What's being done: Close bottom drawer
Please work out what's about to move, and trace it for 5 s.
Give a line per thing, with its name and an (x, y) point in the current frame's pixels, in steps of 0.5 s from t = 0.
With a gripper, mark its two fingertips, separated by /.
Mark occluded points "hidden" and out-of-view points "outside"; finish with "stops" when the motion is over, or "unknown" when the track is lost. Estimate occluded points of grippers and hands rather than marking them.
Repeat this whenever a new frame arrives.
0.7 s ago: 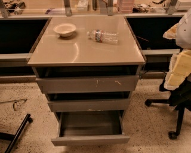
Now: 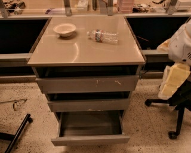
robot gripper with yellow fingers: (158, 49)/(162, 97) (155, 64)/(159, 107) (152, 80)/(155, 118) (146, 96)/(149, 130) (141, 105)/(146, 137) (137, 110)/(143, 142) (133, 118)/(141, 148) (125, 125)/(137, 152) (122, 128)/(136, 152) (117, 132)/(132, 152) (111, 138)/(127, 152)

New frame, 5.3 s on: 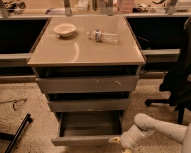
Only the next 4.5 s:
gray bottom drawer: (91, 129) (91, 129) (91, 129) (91, 129) (91, 129) (91, 129) (91, 127) (90, 125) (90, 123) (90, 123)
robot gripper with yellow fingers: (109, 141)/(124, 152) (108, 140)/(123, 152) (107, 139)/(121, 152) (106, 139)/(120, 152) (103, 141)/(117, 152) (101, 142)/(116, 152) (100, 140)/(114, 152) (100, 136)/(112, 152) (100, 135)/(111, 152) (101, 133)/(111, 152)

